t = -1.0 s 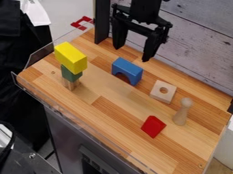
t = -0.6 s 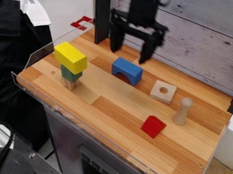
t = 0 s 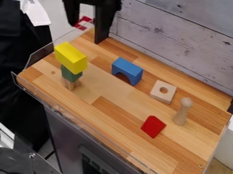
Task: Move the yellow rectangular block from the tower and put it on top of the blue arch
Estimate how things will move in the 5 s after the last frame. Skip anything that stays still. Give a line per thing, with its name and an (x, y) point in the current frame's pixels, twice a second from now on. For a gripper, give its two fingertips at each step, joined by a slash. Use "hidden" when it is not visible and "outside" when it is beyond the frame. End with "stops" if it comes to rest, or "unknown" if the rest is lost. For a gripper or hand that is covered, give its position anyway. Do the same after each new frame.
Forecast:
yellow rectangular block: (71, 58) (71, 58) (71, 58) (71, 56) (71, 53) (72, 49) (88, 51) (109, 55) (129, 58) (132, 57) (135, 59)
black robot gripper: (73, 25)/(103, 37) (64, 46)/(99, 45) (59, 56)/(89, 45) (57, 55)/(84, 43) (60, 56)/(84, 46) (63, 57)/(83, 49) (81, 60)/(100, 51) (103, 63)/(121, 54) (125, 66)/(142, 57) (128, 65)/(144, 55) (133, 68)/(147, 57)

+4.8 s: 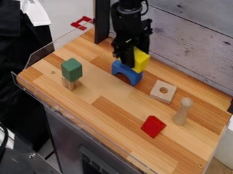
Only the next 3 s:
yellow rectangular block: (134, 58) (135, 60) (130, 59) (130, 61) stops
black robot gripper: (131, 67)/(146, 57) (133, 69)/(147, 58) (129, 69)/(142, 57) (124, 68)/(142, 55) (109, 54)/(133, 43) (83, 56)/(115, 48) (60, 55)/(91, 58)

